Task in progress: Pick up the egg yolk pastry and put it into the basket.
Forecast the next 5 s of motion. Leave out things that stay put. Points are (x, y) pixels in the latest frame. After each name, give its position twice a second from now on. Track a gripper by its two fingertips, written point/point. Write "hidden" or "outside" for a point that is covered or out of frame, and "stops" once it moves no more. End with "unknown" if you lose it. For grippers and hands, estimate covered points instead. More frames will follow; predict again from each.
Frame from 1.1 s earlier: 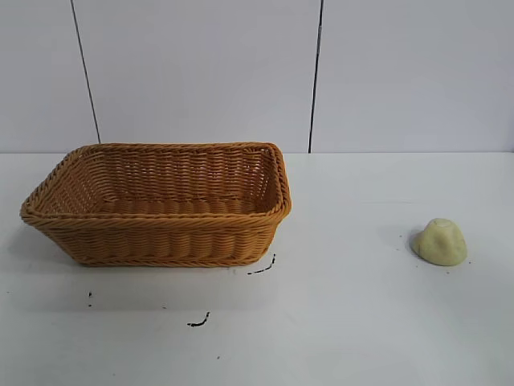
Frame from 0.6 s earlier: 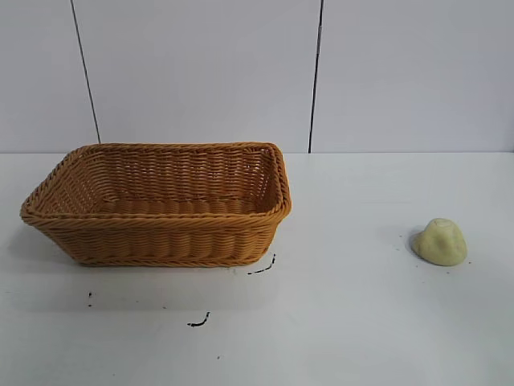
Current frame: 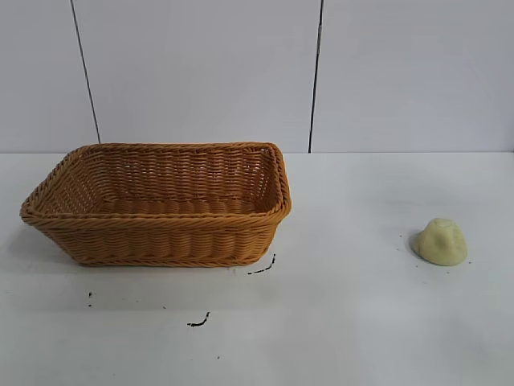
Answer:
pale yellow egg yolk pastry: (440, 242) (440, 242) (440, 242) (440, 242) (441, 241) (442, 239) (442, 126) (384, 79) (225, 99) (184, 196) (182, 207)
robot's right gripper: outside (502, 97)/outside (433, 147)/(478, 146) (411, 215)/(453, 211) (402, 235)/(441, 232) (421, 235)/(431, 234) (423, 117)/(432, 117) (362, 73)/(371, 72) (195, 94)/(205, 93) (165, 190)/(175, 188) (140, 151)/(182, 144)

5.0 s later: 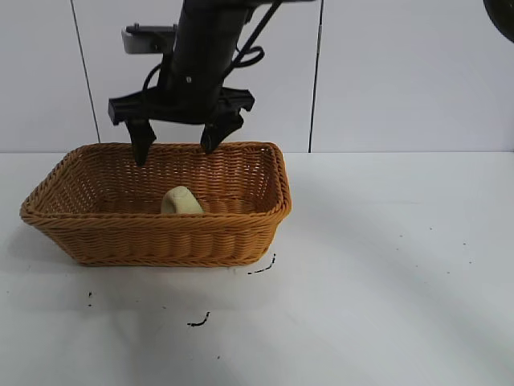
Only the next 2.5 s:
robot's right gripper: (140, 151)/(182, 144) (195, 99)/(235, 94) (352, 85)/(388, 84) (398, 83)/(435, 85) (475, 81)/outside outside

